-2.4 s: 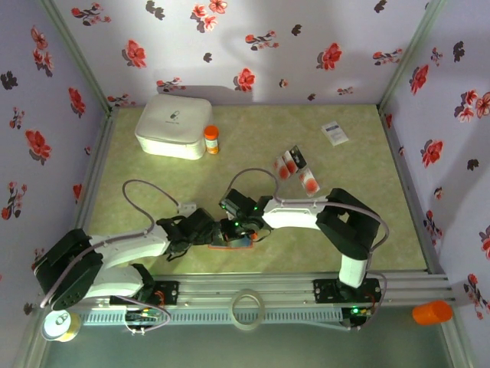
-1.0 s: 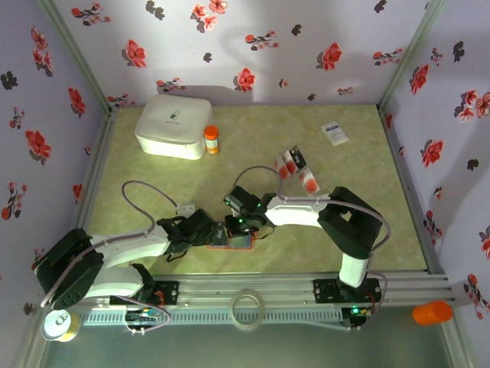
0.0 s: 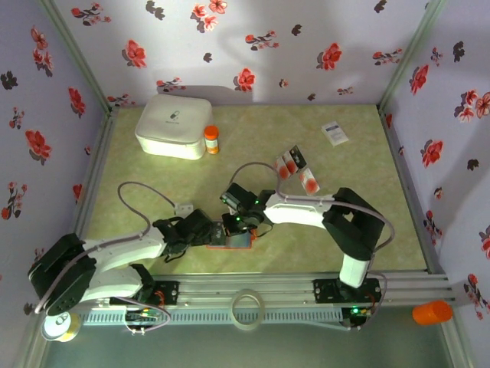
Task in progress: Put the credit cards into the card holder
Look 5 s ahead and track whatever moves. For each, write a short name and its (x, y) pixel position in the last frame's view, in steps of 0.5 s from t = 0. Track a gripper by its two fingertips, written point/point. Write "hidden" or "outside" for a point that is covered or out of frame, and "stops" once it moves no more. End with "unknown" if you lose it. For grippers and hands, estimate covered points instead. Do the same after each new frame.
robot's left gripper: (176, 233)/(204, 230) (171, 231)/(199, 227) (171, 235)/(199, 232) (173, 237)/(200, 234) (173, 236)/(200, 234) (173, 236)/(200, 234) (172, 229)/(199, 226) (185, 216)/(212, 214) (197, 217)/(222, 215) (202, 217)/(227, 216) (204, 221)/(229, 220)
robot's right gripper: (228, 230)/(229, 230) (232, 230)/(232, 229) (225, 234)/(225, 234) (227, 237)/(228, 237) (227, 239)/(227, 239) (224, 238)/(225, 238) (230, 225)/(242, 222) (255, 227)/(270, 225) (251, 230)/(264, 229) (259, 229)/(259, 229) (259, 229)/(259, 229)

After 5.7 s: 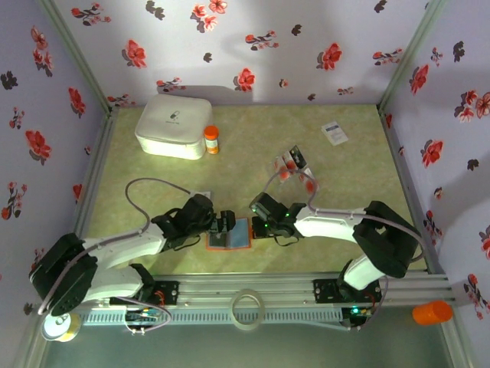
orange card holder: (229, 234) (231, 233) (237, 233) stops
robot's left gripper: (208, 219)/(232, 218) (223, 214)/(244, 212) (232, 214)/(252, 211) (235, 216)/(256, 213) (236, 215)/(258, 212) (216, 191)/(239, 184) (192, 194)/(215, 186) (192, 217)/(215, 211) (202, 229)/(227, 228) (207, 228)/(232, 229) (205, 228)/(231, 231)
robot's right gripper: (258, 229)/(258, 229) (256, 229)/(257, 228) (257, 225)/(257, 225) (261, 218)/(269, 219) (269, 217)/(274, 218) (233, 230)/(237, 229) (235, 230)/(238, 229) (243, 232)/(245, 232) stops

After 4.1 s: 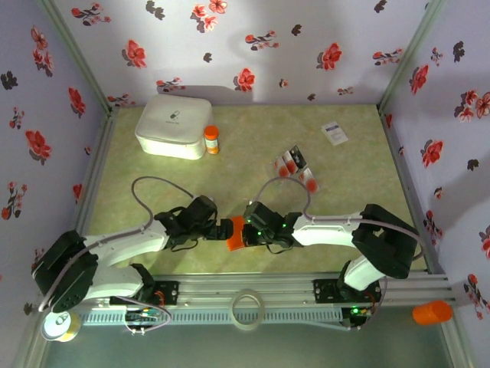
robot's right gripper: (245, 236)/(247, 236) (245, 236)/(247, 236) (248, 230)/(251, 230) (255, 226)/(264, 226) (248, 224)/(257, 224) (250, 226)/(254, 226) (251, 226)/(252, 226) (247, 227)/(248, 227) (244, 228)/(244, 228) stops

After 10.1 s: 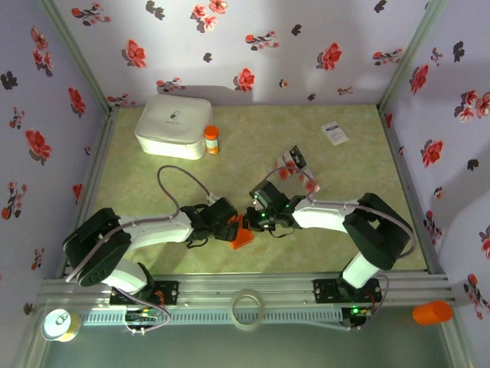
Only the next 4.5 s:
robot's left gripper: (205, 224)/(231, 229) (205, 224)/(231, 229) (205, 224)/(231, 229) (206, 224)/(232, 229) (206, 223)/(232, 228) (195, 186)/(223, 187) (138, 184)/(168, 177) (112, 190)/(141, 180) (128, 180)/(155, 175) (131, 172)/(158, 169)
robot's right gripper: (244, 225)/(245, 225) (245, 227)/(245, 227) (243, 228)/(244, 228) (243, 225)/(248, 226) (263, 216)/(275, 219) (297, 192)/(322, 201) (362, 167)/(387, 187) (361, 174)/(386, 188) (348, 174)/(373, 185) (338, 171)/(363, 179)

